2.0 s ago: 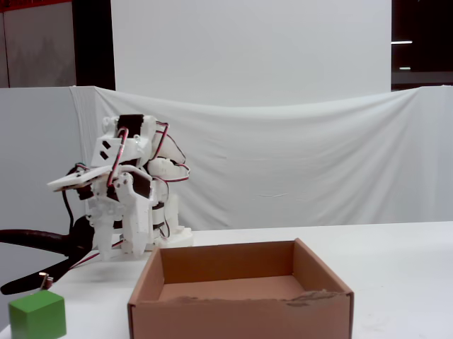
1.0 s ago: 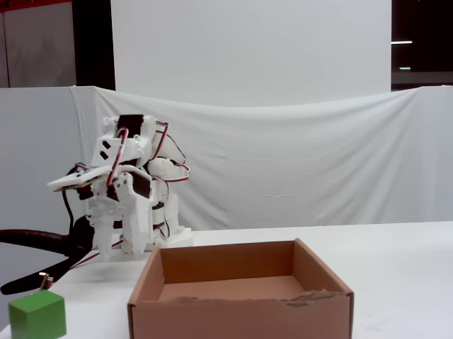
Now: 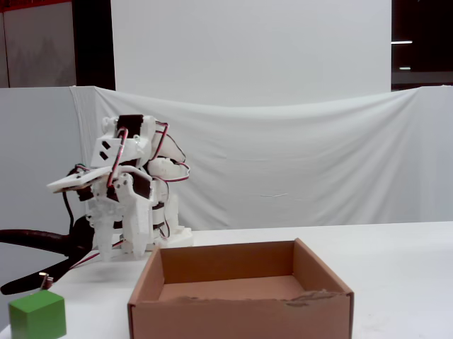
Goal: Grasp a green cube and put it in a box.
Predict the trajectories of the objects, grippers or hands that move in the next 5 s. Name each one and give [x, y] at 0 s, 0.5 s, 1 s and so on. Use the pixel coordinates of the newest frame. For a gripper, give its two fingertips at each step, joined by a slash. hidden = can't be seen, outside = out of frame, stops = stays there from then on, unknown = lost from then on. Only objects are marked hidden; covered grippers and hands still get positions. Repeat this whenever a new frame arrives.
green cube: [38, 317] [38, 317] [38, 317] [38, 317] [38, 317] [38, 317] [38, 317] [38, 317] [41, 317] [46, 316] [63, 298]
gripper: [108, 276]/[118, 276] [91, 263]/[101, 263] [71, 260]/[85, 261] [43, 270]/[59, 272] [7, 289]/[27, 290] outside/[19, 309] outside/[9, 325] outside/[29, 336] outside outside outside

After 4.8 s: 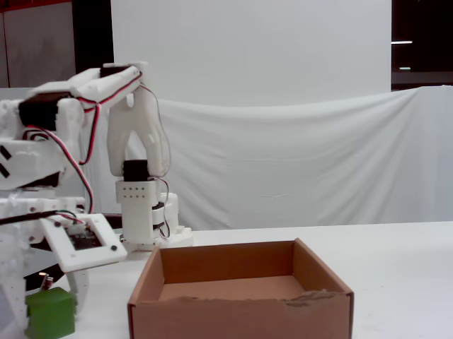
green cube: [50, 315] [84, 273] [119, 231] [151, 202] [174, 227] [189, 257] [196, 278] [199, 282] stops
gripper: outside outside [35, 295]/[48, 293] [142, 218]/[151, 217] [163, 248]/[172, 247] [190, 284]/[198, 282] [191, 314]/[200, 311] [197, 317]/[205, 314] [179, 292]/[200, 287] [96, 269]/[111, 269] [107, 277]/[118, 278]

